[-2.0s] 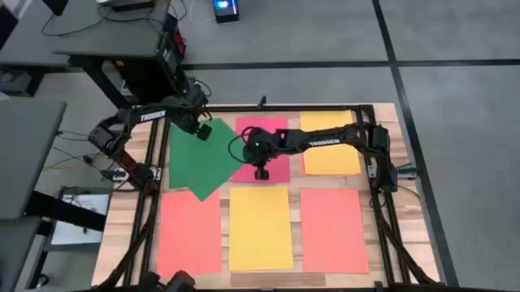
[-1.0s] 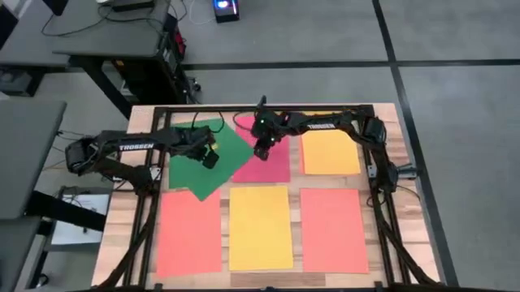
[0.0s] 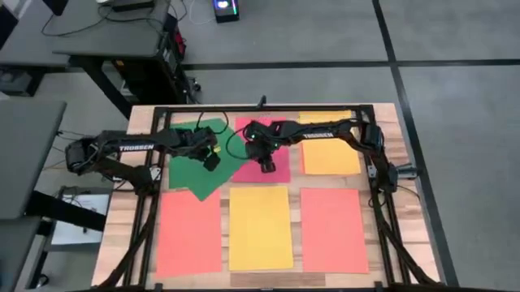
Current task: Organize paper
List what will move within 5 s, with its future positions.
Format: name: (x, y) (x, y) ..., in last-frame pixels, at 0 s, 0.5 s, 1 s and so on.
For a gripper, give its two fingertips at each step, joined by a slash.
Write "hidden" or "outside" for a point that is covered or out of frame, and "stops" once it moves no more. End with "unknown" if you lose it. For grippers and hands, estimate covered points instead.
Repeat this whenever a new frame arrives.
green paper sheet: (197, 154) (196, 153) (196, 152) (198, 150) (205, 149) stops
left gripper: (217, 152)/(219, 148) (212, 143)/(215, 140) (206, 134)/(210, 132) (205, 128)/(209, 126) (207, 126)/(211, 124) (208, 129)/(211, 127) (209, 129)/(213, 127) (207, 128)/(211, 126) (204, 127)/(208, 125) (201, 127)/(206, 125) (203, 133)/(207, 131)
right gripper: (248, 157)/(247, 149) (244, 160)/(244, 152) (240, 163)/(240, 155) (238, 164)/(239, 155) (237, 164)/(239, 156) (252, 145)/(250, 138) (264, 142)/(262, 135) (261, 144)/(258, 138) (253, 147)/(251, 141) (246, 149)/(244, 144) (246, 149)/(244, 144)

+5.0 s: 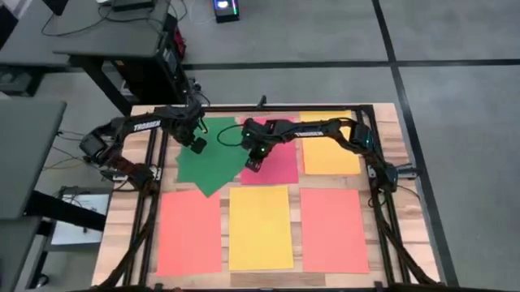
left gripper: (203, 133)/(207, 131) (199, 152)/(201, 148) (201, 193)/(205, 190) (204, 203)/(207, 200) (206, 212)/(210, 210) (206, 214)/(211, 211) stops
right gripper: (246, 149)/(244, 144) (249, 139)/(246, 132) (250, 134)/(248, 127) (250, 136)/(247, 129) stops

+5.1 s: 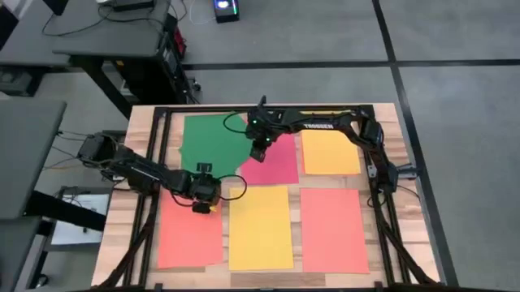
green paper sheet: (218, 150) (216, 147) (216, 147) (215, 146) (213, 146) (210, 146) stops
left gripper: (208, 213)/(215, 210) (206, 211)/(215, 208) (207, 211)/(215, 205) (210, 201)/(217, 194) (210, 197)/(216, 189) (206, 197)/(213, 189) (201, 198)/(210, 188) (208, 197)/(216, 186) (214, 195)/(221, 182) (217, 192)/(222, 181) (216, 191)/(222, 179)
right gripper: (249, 140)/(246, 133) (249, 140)/(246, 133) (249, 140)/(246, 133) (249, 140)/(246, 133) (247, 143)/(245, 137) (244, 150)/(242, 143) (241, 156)/(239, 149) (244, 148)/(242, 139) (243, 145)/(241, 135) (248, 142)/(246, 135) (242, 145)/(240, 139)

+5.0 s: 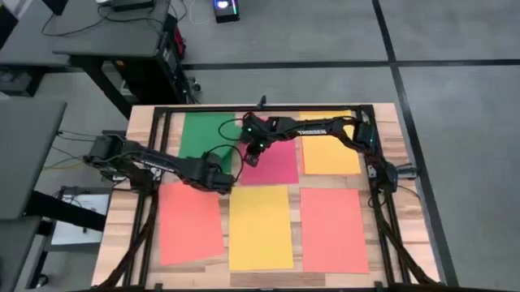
left gripper: (216, 191)/(222, 179) (215, 189)/(221, 178) (214, 187)/(221, 178) (213, 184)/(220, 176) (215, 182)/(221, 174) (217, 180)/(223, 172) (219, 178)/(224, 170) (222, 174)/(227, 167) (225, 173)/(232, 165) (223, 171)/(228, 164) (221, 171)/(226, 164)
right gripper: (242, 145)/(240, 139) (242, 147)/(240, 141) (243, 149)/(240, 143) (244, 151)/(242, 145) (250, 153)/(250, 147) (257, 156)/(258, 150) (262, 158)/(264, 152) stops

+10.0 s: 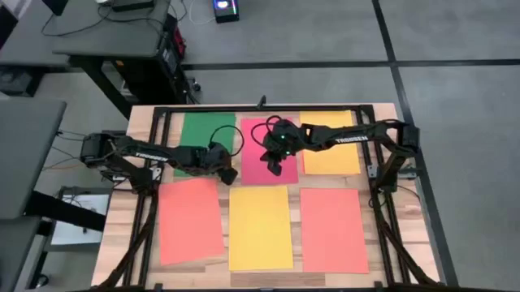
left gripper: (225, 174)/(229, 167) (227, 178)/(231, 173) (229, 183)/(232, 179) (232, 184)/(235, 181) (235, 182)/(238, 180) (235, 181)/(238, 179) (236, 178)/(240, 176) (238, 178)/(242, 176) (224, 160)/(227, 156) (205, 136)/(209, 131) (193, 122)/(197, 116)
right gripper: (262, 159)/(264, 152) (262, 159)/(264, 152) (262, 159)/(264, 152) (262, 159)/(264, 152) (262, 159)/(264, 152) (262, 159)/(264, 152) (262, 159)/(264, 152) (262, 161)/(264, 155) (253, 154)/(254, 147) (242, 144)/(241, 137) (236, 138)/(233, 131)

